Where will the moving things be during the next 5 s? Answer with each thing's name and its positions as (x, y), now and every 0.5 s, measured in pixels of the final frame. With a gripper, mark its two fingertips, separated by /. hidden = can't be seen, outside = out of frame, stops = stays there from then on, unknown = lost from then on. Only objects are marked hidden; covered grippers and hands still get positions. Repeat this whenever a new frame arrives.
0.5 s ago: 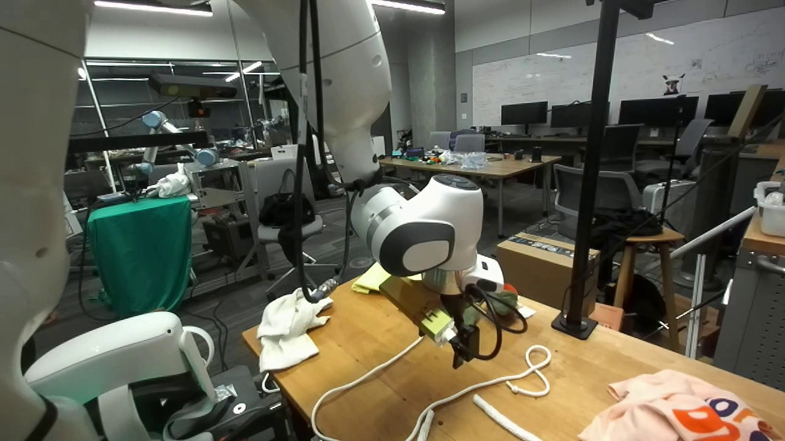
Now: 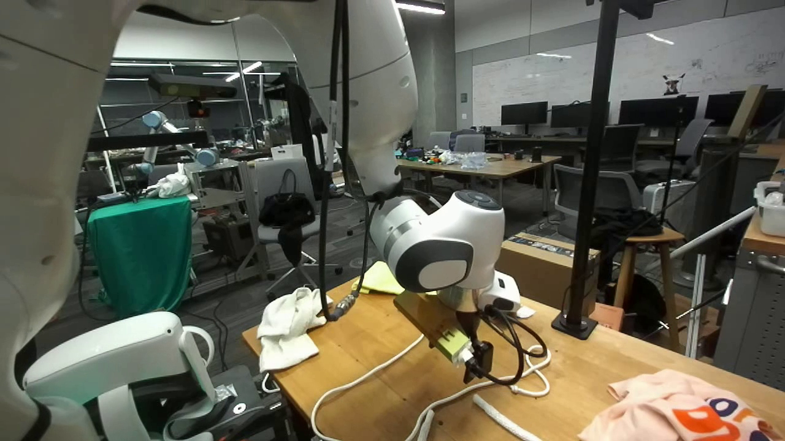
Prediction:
long thin white rope: (427, 392) (427, 392) (427, 392) (426, 392) (425, 391) (421, 388) (410, 379) (399, 369) stops
gripper: (467, 379)/(434, 347) (465, 395)/(433, 361) (465, 403)/(432, 367) (463, 406)/(430, 370) (457, 402)/(424, 367) (434, 395)/(403, 361) (410, 380)/(381, 349) (388, 360)/(362, 331) (384, 355)/(358, 327) (373, 329)/(345, 303) (341, 282)/(309, 259)

